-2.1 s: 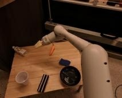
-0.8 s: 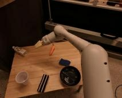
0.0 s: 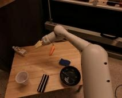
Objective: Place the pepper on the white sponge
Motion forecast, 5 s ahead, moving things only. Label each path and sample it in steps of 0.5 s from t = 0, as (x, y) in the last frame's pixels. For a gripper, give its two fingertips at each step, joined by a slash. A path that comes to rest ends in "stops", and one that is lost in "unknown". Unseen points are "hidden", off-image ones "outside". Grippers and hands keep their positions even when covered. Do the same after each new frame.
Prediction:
robot's right gripper: (36, 48)/(35, 48) (39, 46)/(39, 47) (41, 46)/(40, 46) (47, 42)/(45, 42) (51, 42)/(50, 43) (58, 43)/(51, 44) (61, 45)/(51, 46) (61, 47)/(52, 47) (60, 44)/(51, 43) (59, 44)/(50, 44) (58, 45)/(49, 45)

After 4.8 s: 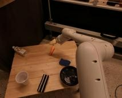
robot's right gripper: (59, 44)/(49, 44) (57, 46)/(48, 46) (55, 48)/(46, 48) (55, 48)/(45, 48) (56, 47)/(47, 48) (56, 47)/(46, 48) (55, 47)/(46, 48) (55, 47)/(45, 49) (55, 48)/(45, 50) (55, 48)/(46, 50) (55, 49)/(46, 50)

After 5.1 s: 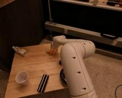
robot's right gripper: (54, 49)/(46, 50) (54, 49)/(47, 50) (52, 48)/(45, 49) (51, 47)/(44, 49) (52, 47)/(45, 49) (53, 47)/(46, 49) (53, 48)/(46, 50) (53, 48)/(46, 50) (53, 49)/(46, 50) (52, 49)/(47, 50) (49, 49)/(48, 49)

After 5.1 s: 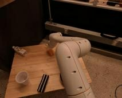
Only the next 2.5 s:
orange toy carrot: (50, 50) (55, 48) (60, 48) (61, 50) (63, 53) (65, 57)
robot's right gripper: (49, 49)/(48, 49) (52, 46)/(51, 46) (58, 45)/(58, 45) (59, 47)/(59, 47) (62, 51)/(61, 51) (62, 55)/(62, 55)

